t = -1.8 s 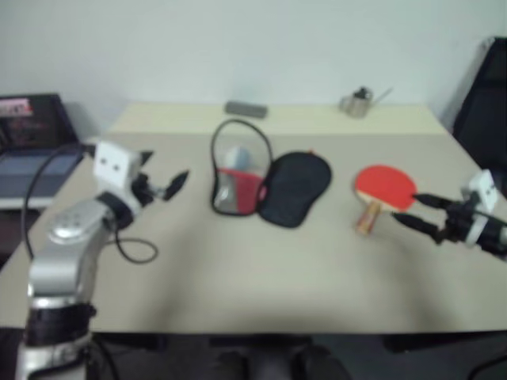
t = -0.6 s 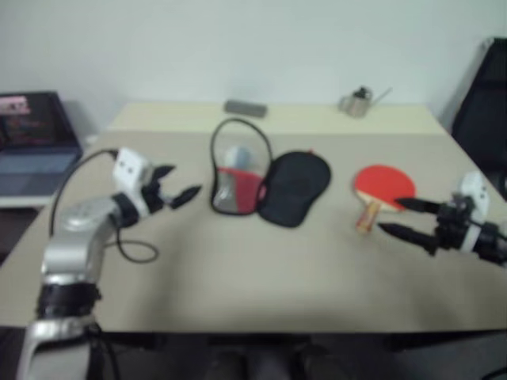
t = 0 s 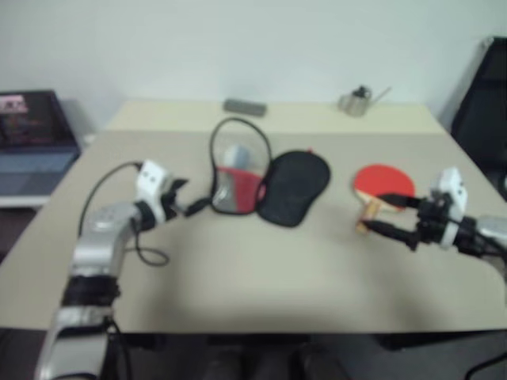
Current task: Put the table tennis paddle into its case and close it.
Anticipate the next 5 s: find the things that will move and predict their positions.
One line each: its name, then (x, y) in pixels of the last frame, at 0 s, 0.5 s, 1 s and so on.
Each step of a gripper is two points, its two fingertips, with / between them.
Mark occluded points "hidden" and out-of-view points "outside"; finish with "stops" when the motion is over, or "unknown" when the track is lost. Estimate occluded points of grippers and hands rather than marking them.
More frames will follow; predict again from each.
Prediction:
left gripper: (189, 180)/(213, 199) (196, 183)/(212, 208) (199, 178)/(212, 205) (200, 175)/(213, 203) (201, 172)/(214, 200) (201, 172)/(214, 200) (210, 173)/(221, 204) (216, 174)/(228, 204) (218, 174)/(230, 204) (221, 174)/(234, 204) (231, 168)/(243, 198)
right gripper: (375, 196)/(360, 222) (356, 198)/(338, 216) (338, 207)/(318, 218) (322, 207)/(304, 216) (309, 203)/(295, 211) (303, 205)/(300, 208) (317, 204)/(313, 207) (326, 203)/(322, 207) (343, 198)/(334, 203) (386, 178)/(365, 185) (382, 199)/(357, 204)

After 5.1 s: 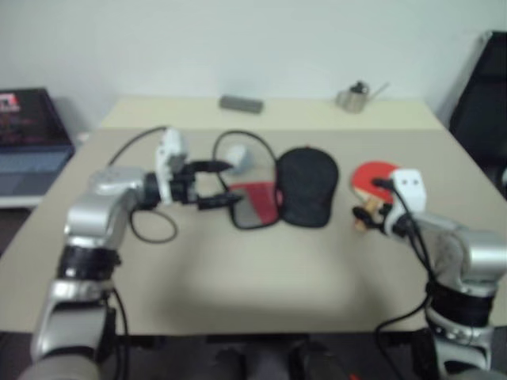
red table tennis paddle: (380, 192) (380, 192) (375, 191) (369, 189) (372, 185) (393, 168) (331, 161) (311, 171) (298, 173) (298, 176) (299, 177)
red and black paddle case: (276, 183) (274, 183) (273, 184) (273, 185) (270, 186) (259, 184) (263, 184) stops
blue and white zipper pull ball: (238, 159) (235, 159) (237, 160) (240, 160) (238, 160) (226, 159) stops
left gripper: (234, 166)/(245, 197) (234, 168)/(245, 198) (233, 167)/(244, 197) (232, 165)/(243, 197) (232, 164)/(242, 195) (231, 163)/(241, 195) (208, 160)/(219, 192) (206, 159)/(217, 192) (212, 158)/(223, 191) (216, 159)/(227, 192) (218, 159)/(227, 192)
right gripper: (379, 206)/(353, 210) (371, 215)/(343, 216) (371, 213)/(349, 214) (372, 210)/(355, 212) (377, 204)/(361, 207) (394, 189)/(378, 192) (340, 184)/(326, 187) (321, 192)/(309, 195) (309, 195)/(298, 197) stops

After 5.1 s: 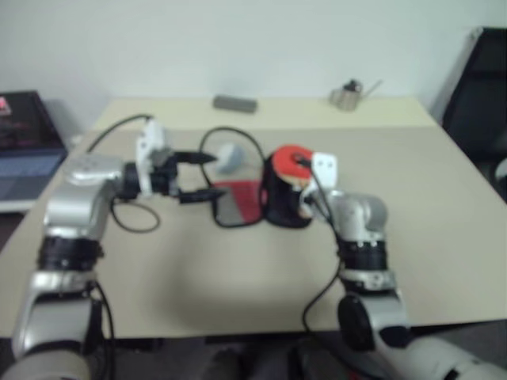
red table tennis paddle: (299, 177) (285, 177) (292, 179) (291, 179) (294, 179) (296, 179) stops
red and black paddle case: (264, 181) (255, 181) (261, 181) (260, 181) (263, 180) (265, 180) (268, 180) (280, 180) (292, 179) (297, 183) (297, 184)
left gripper: (218, 158)/(227, 192) (218, 158)/(227, 192) (219, 158)/(229, 192) (210, 169)/(222, 200) (198, 169)/(212, 198) (185, 166)/(203, 190) (193, 170)/(211, 194) (223, 163)/(239, 188) (254, 155)/(268, 182) (277, 156)/(290, 183) (244, 168)/(253, 198)
right gripper: (309, 195)/(296, 197) (297, 185)/(271, 188) (292, 81)/(262, 86) (320, 168)/(302, 186) (324, 180)/(309, 207) (326, 177)/(311, 203) (330, 180)/(315, 207) (337, 186)/(320, 211) (344, 192)/(324, 215) (356, 197)/(333, 216) (350, 191)/(327, 203)

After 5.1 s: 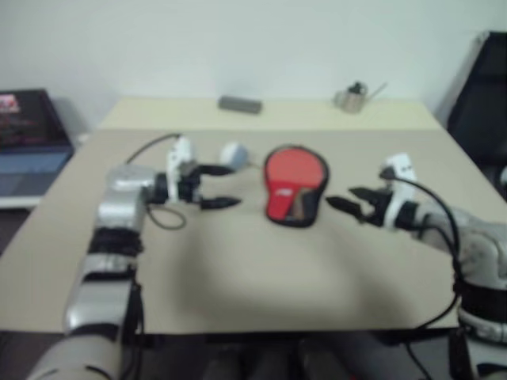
red table tennis paddle: (299, 179) (299, 179) (295, 179) (292, 179) (293, 181) (301, 193) (306, 212) (311, 230) (316, 244) (317, 250) (317, 251)
red and black paddle case: (297, 184) (297, 184) (295, 184) (291, 184) (293, 184) (301, 197) (307, 217) (312, 236) (317, 251) (319, 257) (318, 259)
blue and white zipper pull ball: (236, 157) (236, 157) (233, 157) (229, 157) (231, 156) (242, 159) (252, 168) (259, 179) (266, 188) stops
left gripper: (235, 171)/(242, 201) (232, 165)/(241, 195) (231, 163)/(240, 193) (229, 162)/(237, 193) (224, 170)/(232, 200) (229, 191)/(235, 225) (232, 215)/(234, 254) (235, 238)/(231, 281) (240, 244)/(234, 288) stops
right gripper: (348, 190)/(325, 199) (326, 194)/(305, 196) (314, 200)/(300, 197) (304, 201)/(298, 197) (304, 202)/(300, 199) (312, 216)/(308, 213) (318, 237)/(314, 234) (324, 260)/(320, 256) (330, 275)/(326, 271) (332, 281)/(328, 277) (342, 279)/(332, 281)

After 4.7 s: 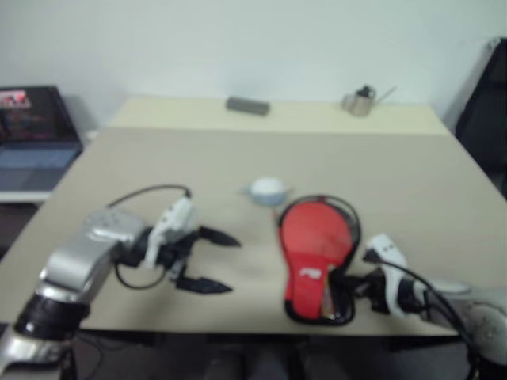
left gripper: (242, 245)/(234, 290) (244, 245)/(236, 290) (241, 236)/(236, 277) (233, 213)/(234, 248) (221, 195)/(228, 227) (214, 188)/(222, 220) (207, 177)/(217, 208) (219, 170)/(230, 199) (224, 175)/(234, 201) (242, 172)/(251, 198) (250, 169)/(261, 195)
right gripper: (333, 282)/(329, 278) (349, 278)/(335, 283) (371, 255)/(353, 265) (361, 218)/(342, 238) (343, 200)/(326, 225) (320, 209)/(307, 235) (307, 216)/(297, 242) (304, 218)/(295, 247) (307, 220)/(297, 249) (306, 224)/(295, 253) (305, 224)/(295, 253)

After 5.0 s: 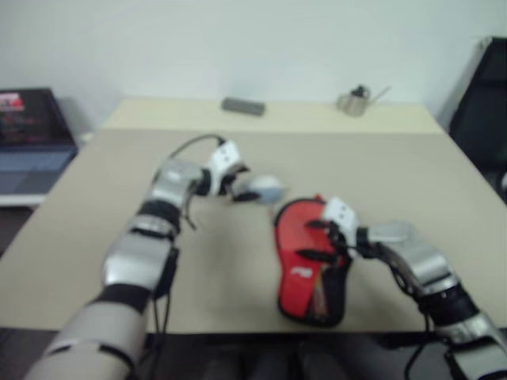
blue and white zipper pull ball: (265, 189) (268, 188) (270, 189) (276, 189) (280, 189) (284, 189) (288, 188) (288, 184) (296, 182) (300, 181) (311, 175)
left gripper: (250, 169)/(261, 195) (257, 167)/(269, 193) (263, 172)/(275, 198) (269, 178)/(277, 195) (273, 182)/(279, 194) (275, 182)/(281, 195) (278, 182)/(284, 195) (280, 179)/(285, 192) (289, 177)/(293, 189) (296, 177)/(299, 188) (308, 171)/(311, 183)

